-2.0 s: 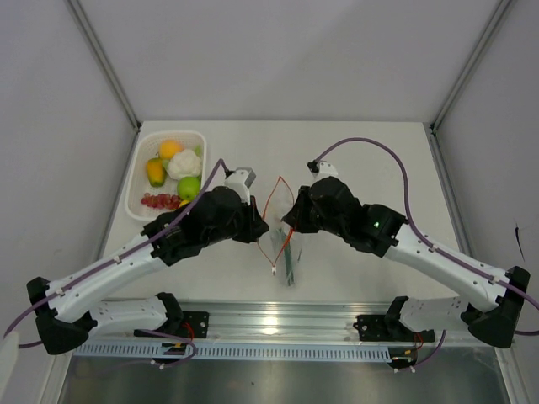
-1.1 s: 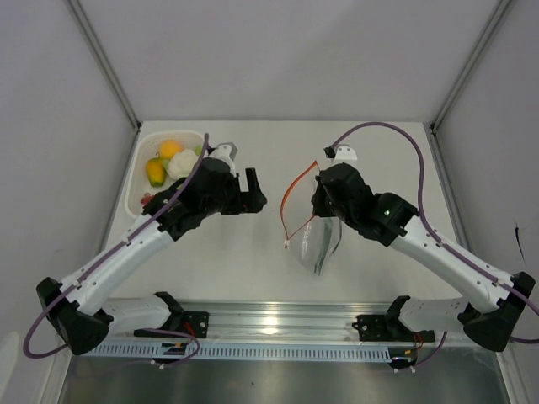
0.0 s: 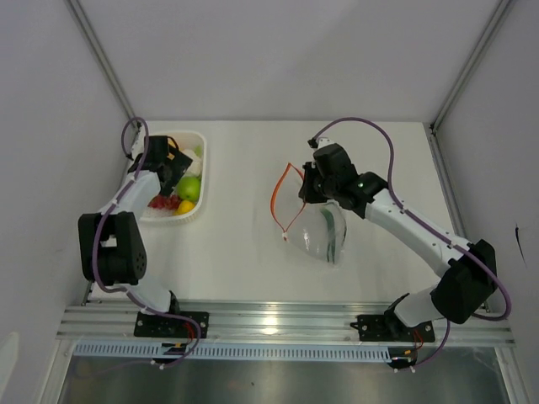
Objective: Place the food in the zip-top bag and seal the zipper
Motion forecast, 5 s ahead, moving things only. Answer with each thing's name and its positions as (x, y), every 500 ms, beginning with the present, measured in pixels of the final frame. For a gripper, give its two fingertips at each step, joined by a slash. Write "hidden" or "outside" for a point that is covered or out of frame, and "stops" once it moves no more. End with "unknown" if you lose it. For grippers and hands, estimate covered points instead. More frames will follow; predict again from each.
clear zip-top bag with orange zipper: (311, 215) (312, 210) (313, 209) (315, 208) (316, 207) (317, 206) (316, 207) (311, 209) (309, 212) (307, 218) (295, 223)
white cauliflower with green leaves: (185, 164) (185, 164) (186, 162) (186, 162) (186, 162) (187, 162) (183, 155) (200, 153) (233, 178) (255, 207) (261, 216)
robot's left gripper: (172, 188)/(187, 166) (173, 176)/(186, 154) (172, 172)/(186, 151) (173, 176)/(187, 154) (173, 173)/(187, 152) (180, 164)/(183, 159) (176, 162)/(180, 156) (174, 149)/(179, 142) (225, 178)/(233, 172) (242, 203)/(251, 200) (248, 211)/(258, 208)
robot's right gripper: (301, 194)/(301, 194) (297, 186)/(297, 186) (292, 187)/(292, 187) (293, 184)/(293, 184) (297, 185)/(297, 185) (298, 186)/(298, 186) (297, 188)/(297, 188) (294, 190)/(294, 190) (291, 192)/(291, 192) (287, 202)/(287, 202) (276, 203)/(276, 203)

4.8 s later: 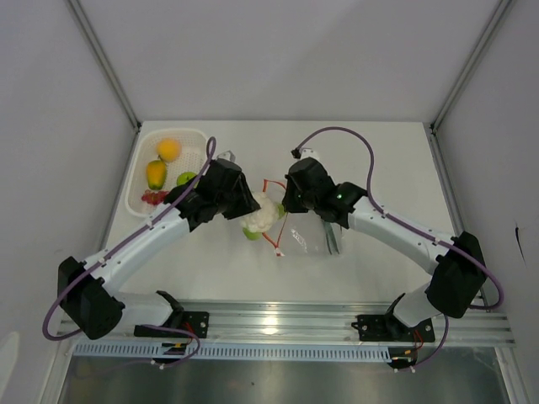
clear zip-top bag with orange zipper: (304, 221) (282, 226) (283, 227) (284, 226) (288, 223) (290, 223) (293, 217) (305, 211) (300, 214) (292, 218) (289, 221)
white cauliflower with green leaves: (262, 215) (259, 217) (267, 223) (274, 226) (278, 223) (281, 224) (290, 223) (309, 221) (306, 228) (300, 237) (297, 241)
robot's left gripper: (248, 210)/(257, 207) (252, 211)/(262, 208) (237, 217)/(265, 211) (217, 205)/(247, 199) (232, 227)/(249, 225) (250, 232)/(256, 231) (277, 207)/(277, 207) (287, 205)/(287, 205) (249, 214)/(275, 213) (181, 190)/(205, 173) (156, 206)/(168, 183)
robot's right gripper: (283, 203)/(283, 203) (268, 202)/(268, 202) (267, 202)/(267, 202) (275, 201)/(275, 201) (287, 194)/(287, 194) (287, 196)/(287, 196) (294, 197)/(294, 197) (309, 191)/(309, 191) (304, 199)/(304, 199) (295, 197)/(295, 197) (289, 197)/(289, 197)

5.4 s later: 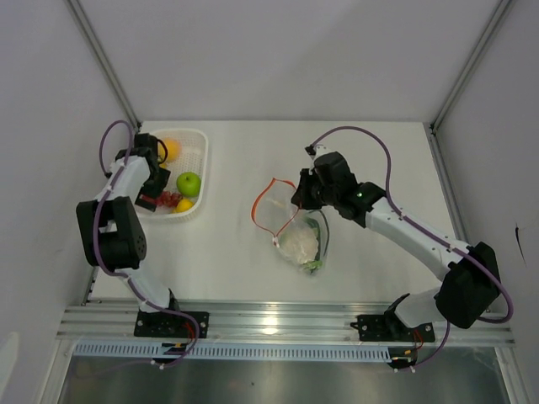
clear zip-top bag with orange zipper: (291, 225) (292, 225) (292, 225) (292, 227) (296, 228) (299, 227) (302, 229) (302, 232) (304, 232) stops
white cauliflower with green leaves: (300, 244) (301, 244) (301, 244) (300, 246) (303, 247) (305, 247) (307, 248) (308, 249) (311, 251) stops
bunch of red grapes: (162, 199) (162, 199) (163, 199) (169, 193) (200, 173) (250, 183) (274, 209) (283, 219) (287, 222) (290, 225) (292, 233)
robot's left gripper: (152, 210)/(162, 188) (162, 211)/(171, 191) (167, 203)/(168, 199) (168, 195)/(169, 192) (193, 171)/(195, 168) (251, 182)/(253, 181) (275, 204)/(277, 204) (284, 216)/(286, 215) (289, 219)/(291, 218) (288, 221)/(293, 220) (268, 209)/(289, 210)
robot's right gripper: (293, 200)/(293, 200) (293, 200)/(293, 200) (292, 200)/(292, 200) (294, 205)/(294, 205) (301, 202)/(301, 202) (304, 202)/(304, 202) (306, 204)/(306, 204) (300, 207)/(300, 207) (304, 209)/(304, 209) (306, 209)/(306, 209) (311, 209)/(311, 209)

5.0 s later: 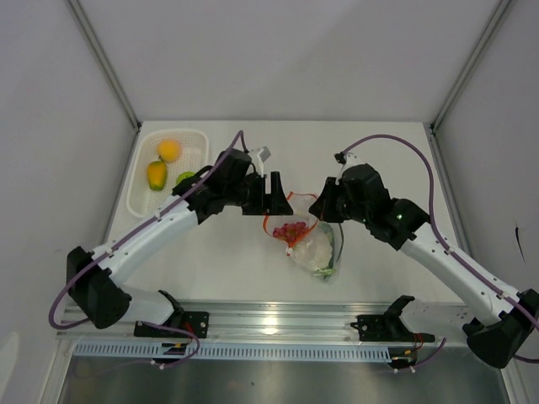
clear zip-top bag with orange zipper: (307, 234) (307, 234) (310, 233) (313, 231) (315, 229) (318, 227) (318, 229) (317, 233) stops
white cauliflower with green leaves: (314, 251) (315, 251) (317, 251) (319, 251) (324, 250) (330, 248) (333, 248) stops
bunch of red grapes: (291, 233) (294, 233) (296, 233) (300, 233) (307, 234) (313, 234) (315, 238) stops
robot's left gripper: (271, 212)/(291, 212) (255, 215)/(277, 216) (267, 224)/(275, 224) (291, 212)/(291, 212) (295, 209)/(295, 209) (284, 218)/(291, 219) (237, 185)/(264, 180) (179, 181)/(201, 161) (169, 189)/(187, 168) (176, 193)/(192, 173) (179, 195)/(194, 177)
robot's right gripper: (310, 209)/(310, 209) (314, 209)/(314, 209) (319, 211)/(319, 211) (325, 206)/(325, 206) (338, 196)/(338, 196) (338, 202)/(338, 202) (332, 204)/(332, 204) (323, 205)/(323, 205) stops

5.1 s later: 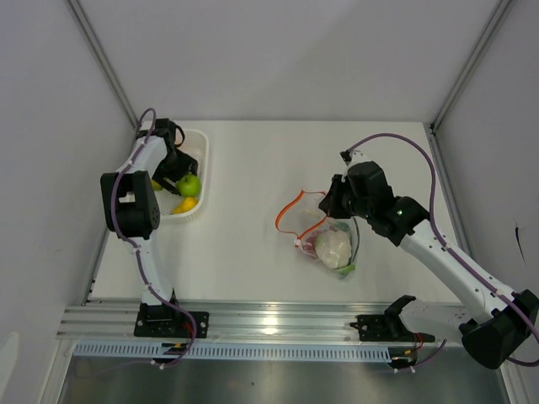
green apple: (189, 185) (195, 179) (239, 177) (278, 205) (295, 212) (299, 221) (299, 226) stops
robot's left gripper: (180, 195)/(194, 178) (177, 185)/(191, 167) (231, 185)/(251, 173) (272, 204)/(290, 200) (288, 214)/(307, 210) (288, 212)/(312, 209) (254, 189)/(280, 183) (196, 174)/(220, 159) (180, 173)/(194, 150) (182, 163)/(188, 138) (172, 165)/(173, 139)
robot's right gripper: (321, 205)/(321, 205) (319, 205)/(319, 205) (317, 204)/(317, 204) (317, 204)/(317, 204) (315, 204)/(315, 204) (317, 202)/(317, 202) (320, 202)/(320, 202) (312, 202)/(312, 202) stops

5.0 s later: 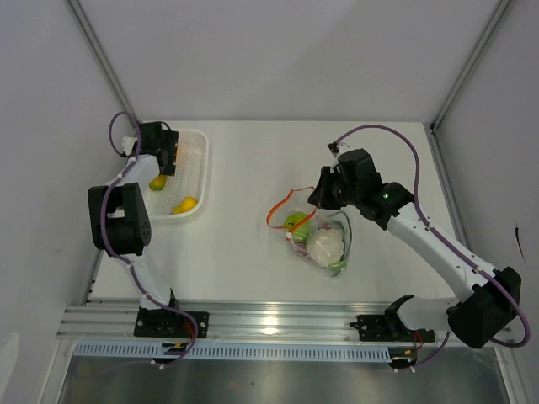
robot's left gripper: (173, 165)/(175, 139) (171, 168)/(169, 144) (174, 168)/(171, 145) (171, 158)/(169, 143) (170, 161)/(169, 141) (156, 171)/(159, 148) (137, 161)/(157, 146) (141, 169)/(165, 161) (142, 178)/(164, 171) (148, 178)/(163, 173) (158, 169)/(172, 161)

